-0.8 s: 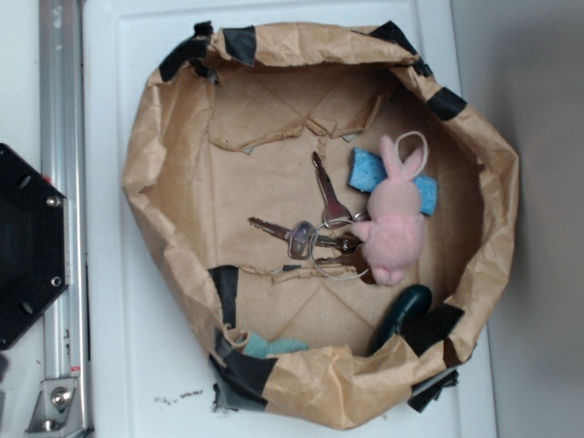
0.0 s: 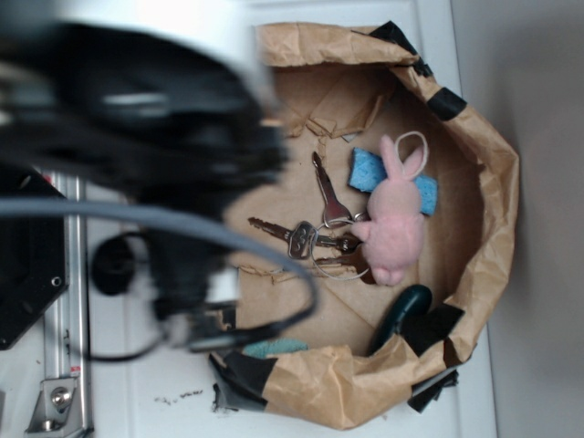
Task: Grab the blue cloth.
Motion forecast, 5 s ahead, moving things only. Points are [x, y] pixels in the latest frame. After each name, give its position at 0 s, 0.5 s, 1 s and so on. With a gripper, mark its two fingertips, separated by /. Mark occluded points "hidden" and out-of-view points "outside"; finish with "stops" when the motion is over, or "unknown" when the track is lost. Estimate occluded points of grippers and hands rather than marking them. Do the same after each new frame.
light blue cloth: [272, 349] [272, 349] [272, 349] [272, 349] [272, 349] [272, 349] [269, 353] [261, 352] [242, 284] [250, 229] [266, 208]
black robot gripper: [151, 196]/[224, 187] [213, 209]/[291, 200] [276, 223]/[359, 212] [290, 247]/[375, 235] [271, 278]/[356, 264] [252, 309]/[338, 293] [241, 332]/[316, 323] [245, 345]/[278, 341] [235, 279]/[256, 274] [245, 224]/[266, 219] [263, 203]/[283, 199]

